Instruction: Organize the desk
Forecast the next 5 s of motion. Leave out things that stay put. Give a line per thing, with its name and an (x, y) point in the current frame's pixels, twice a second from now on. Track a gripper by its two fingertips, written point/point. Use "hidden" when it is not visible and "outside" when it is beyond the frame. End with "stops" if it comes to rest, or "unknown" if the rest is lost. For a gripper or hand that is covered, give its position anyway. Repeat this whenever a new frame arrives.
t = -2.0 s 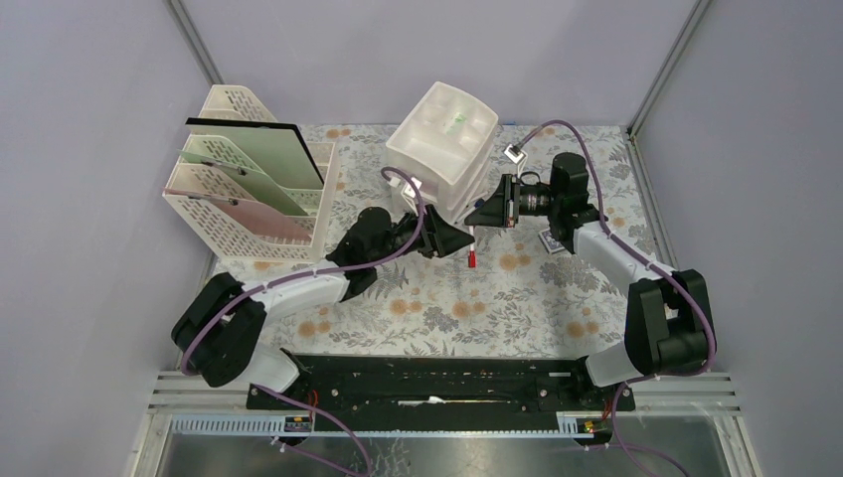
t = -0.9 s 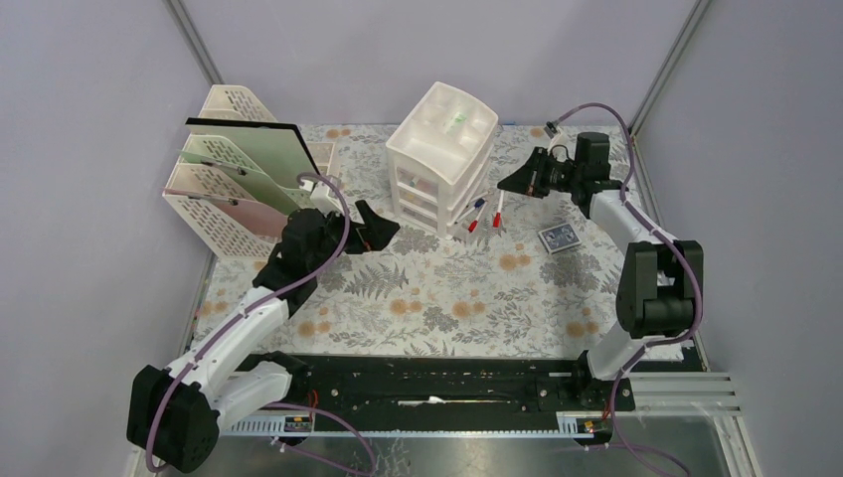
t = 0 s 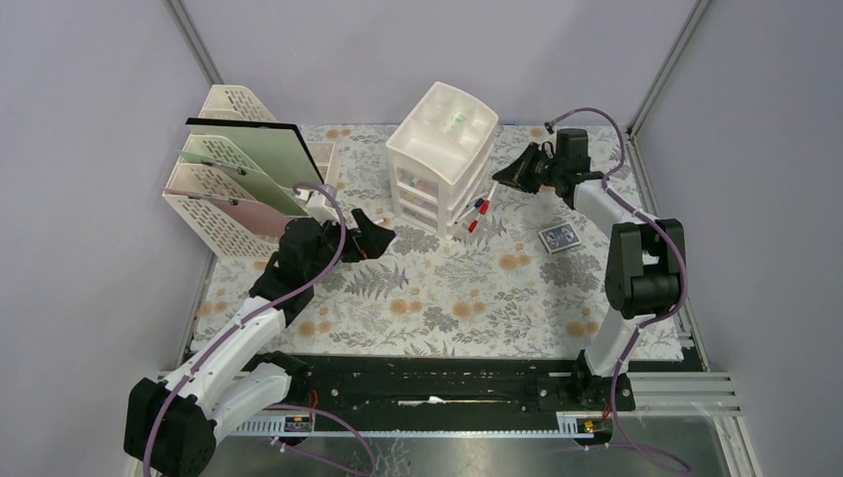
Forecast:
red-capped white marker: (489, 198) (481, 206) stops
black-capped white marker: (371, 227) (371, 227) hidden hidden hidden (371, 227) (369, 230) (372, 243) (393, 259) (432, 248) (466, 246)
robot's left gripper: (364, 234)/(393, 232) (362, 239)/(391, 236) (356, 228)/(390, 231) (349, 229)/(380, 241) (353, 229)/(378, 242) (357, 221)/(374, 233) (364, 230)/(367, 232) (369, 251)/(371, 251) (390, 265)/(392, 265) (439, 253)/(441, 254) (468, 250)/(469, 251)
robot's right gripper: (495, 178)/(495, 178) (481, 178)/(490, 186) (484, 178)/(496, 182) (502, 200)/(512, 198) (510, 202)/(520, 199) (511, 202)/(522, 200) (512, 202)/(522, 200) (512, 202)/(521, 199) (507, 208)/(513, 205) (478, 226)/(482, 219) (473, 225)/(474, 220)

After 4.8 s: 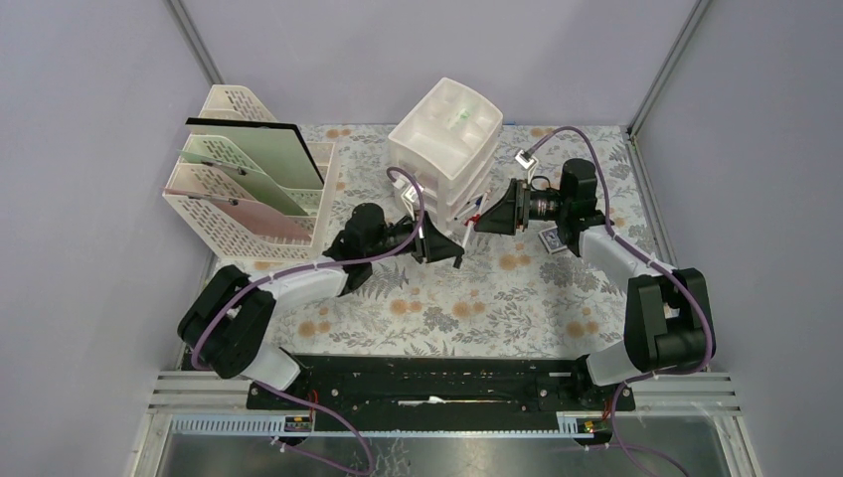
black-capped white marker: (464, 246) (470, 246) (473, 245) (475, 242) (485, 215) (492, 194) (492, 186) (485, 192) (470, 208) stops
robot's left gripper: (464, 249)/(464, 249) (471, 247)/(472, 248) (474, 246)/(475, 246) (454, 241)/(472, 246) (399, 217)/(424, 220) (360, 216)/(389, 211) (353, 224)/(381, 216) (354, 228)/(383, 220) (356, 229)/(385, 221) (357, 217)/(386, 208) (356, 179)/(387, 172)
robot's right gripper: (474, 226)/(476, 221) (469, 224)/(470, 221) (466, 223)/(466, 223) (467, 223)/(467, 223) (489, 196)/(489, 196) (495, 171)/(496, 171) (500, 168)/(501, 168) (492, 171)/(495, 173) (490, 172)/(502, 182) (503, 180)/(514, 182) (515, 199)/(515, 199)

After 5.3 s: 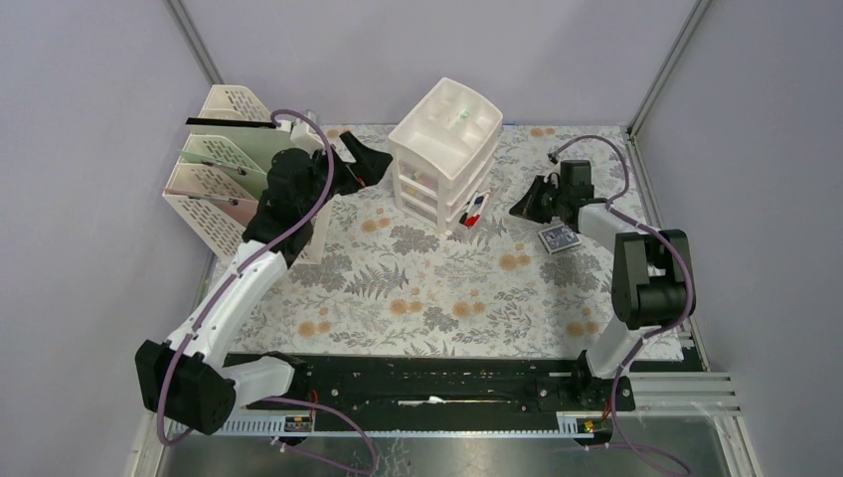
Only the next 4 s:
robot's left gripper: (360, 164)/(389, 155) (363, 154)/(387, 138) (367, 158)/(388, 138) (350, 156)/(376, 138) (304, 123)/(334, 109) (280, 111)/(309, 95) (289, 116)/(316, 100) (293, 117)/(319, 101) (295, 119)/(321, 102)
robot's right gripper: (511, 211)/(511, 211) (497, 207)/(497, 207) (465, 191)/(465, 191) (490, 182)/(492, 183) (572, 131)/(604, 116) (597, 116)/(638, 109) (605, 116)/(648, 117) (604, 113)/(646, 118) (601, 118)/(640, 126)

